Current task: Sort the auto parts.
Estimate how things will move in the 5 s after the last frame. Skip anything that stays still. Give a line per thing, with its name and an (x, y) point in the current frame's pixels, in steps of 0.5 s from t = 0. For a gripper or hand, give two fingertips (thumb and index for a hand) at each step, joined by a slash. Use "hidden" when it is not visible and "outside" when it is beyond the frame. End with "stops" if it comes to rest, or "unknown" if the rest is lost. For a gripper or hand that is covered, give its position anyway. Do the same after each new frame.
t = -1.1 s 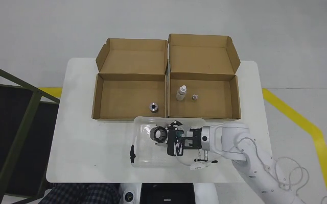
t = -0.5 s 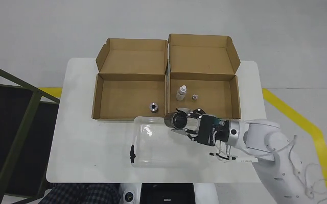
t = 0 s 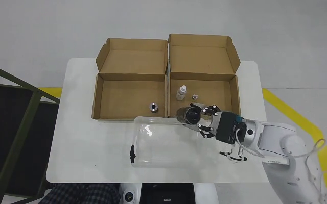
black cylindrical metal sleeve: (189, 115) (184, 116) (172, 108) (159, 99) (153, 94) (153, 91) (155, 92) (156, 94) stops
white handheld controller: hidden hidden hidden (39, 196) (45, 192) (53, 188) (54, 189) (53, 190) (44, 195) hidden hidden
human hand: outside outside outside (25, 200)/(52, 189) (32, 195)/(58, 185) (41, 189)/(65, 182) (42, 190)/(65, 183) (41, 191)/(64, 183) (31, 197)/(56, 187) outside outside
robot's right gripper: (184, 124)/(189, 106) (179, 125)/(184, 107) (161, 122)/(166, 106) (151, 108)/(155, 93) (146, 103)/(150, 90) (146, 97)/(151, 85) (151, 96)/(156, 85) (151, 98)/(156, 87) (149, 99)/(155, 85) (146, 104)/(154, 83) (168, 118)/(182, 88)

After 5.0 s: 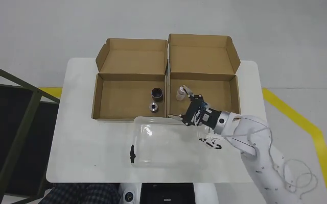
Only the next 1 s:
robot's right gripper: (168, 118)/(182, 88) (201, 122)/(226, 93) (226, 128)/(255, 106)

